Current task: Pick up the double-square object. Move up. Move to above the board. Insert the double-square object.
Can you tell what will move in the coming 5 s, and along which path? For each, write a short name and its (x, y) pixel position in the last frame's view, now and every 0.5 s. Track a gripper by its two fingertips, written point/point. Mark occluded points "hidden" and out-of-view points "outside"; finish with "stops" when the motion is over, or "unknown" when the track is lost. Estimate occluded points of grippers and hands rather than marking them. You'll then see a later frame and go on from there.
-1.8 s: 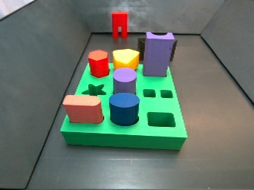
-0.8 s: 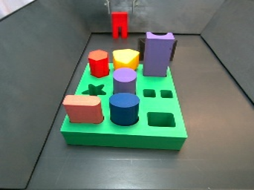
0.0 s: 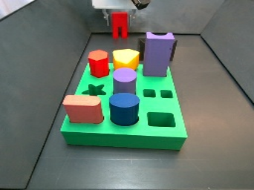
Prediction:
red double-square peg: (119, 25) (118, 23) (118, 23) (119, 15) (121, 7) (128, 1) hidden hidden hidden hidden hidden
gripper: (130, 25)/(111, 25) (124, 25)/(115, 25) (123, 24)/(115, 24) (124, 17)/(115, 17) (127, 7)/(117, 7) outside outside outside outside outside outside

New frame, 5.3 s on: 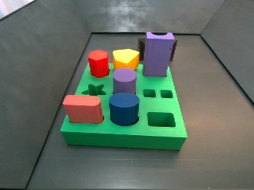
red double-square peg: hidden (130, 0) (145, 7) (159, 23) (166, 42) (165, 65) (164, 72) (161, 72) (157, 72) (154, 73) (152, 79)
green shape-sorter board: (124, 107) (124, 107) (124, 107) (124, 107) (124, 107) (124, 107) (124, 107) (124, 107) (122, 107) (120, 106) (117, 107)
purple cylinder: (125, 82) (125, 82) (125, 82) (125, 82) (125, 82) (125, 82) (125, 82) (124, 82) (123, 82) (121, 82) (119, 82)
dark blue cylinder: (124, 109) (124, 109) (124, 109) (124, 109) (124, 109) (124, 109) (124, 109) (124, 109) (123, 109) (120, 109) (117, 109)
salmon oval block: (83, 109) (83, 109) (83, 109) (83, 109) (83, 109) (83, 109) (83, 109) (83, 109) (82, 109) (78, 108) (76, 108)
gripper: outside outside outside (177, 29)/(154, 31) (179, 48)/(157, 49) (175, 70)/(156, 71) (174, 75)/(155, 77) (169, 75)/(151, 76) (171, 74)/(153, 76) (163, 75)/(146, 77) (161, 81)/(144, 82)

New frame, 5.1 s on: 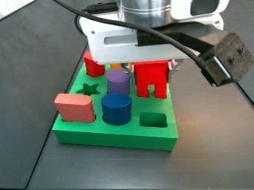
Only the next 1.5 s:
red double-square peg: (151, 80) (159, 81) (151, 81) (143, 81)
green shape-sorter board: (117, 107) (125, 108) (116, 106) (108, 105)
red hexagonal peg: (94, 64) (98, 64) (91, 64) (84, 63)
purple cylinder: (118, 82) (124, 82) (116, 81) (108, 80)
dark blue cylinder: (117, 109) (124, 109) (115, 108) (106, 107)
salmon oval block: (75, 108) (84, 109) (75, 108) (65, 107)
gripper: (161, 81)/(143, 83) (167, 82)/(150, 83) (160, 78)/(143, 79) (151, 81)/(134, 81)

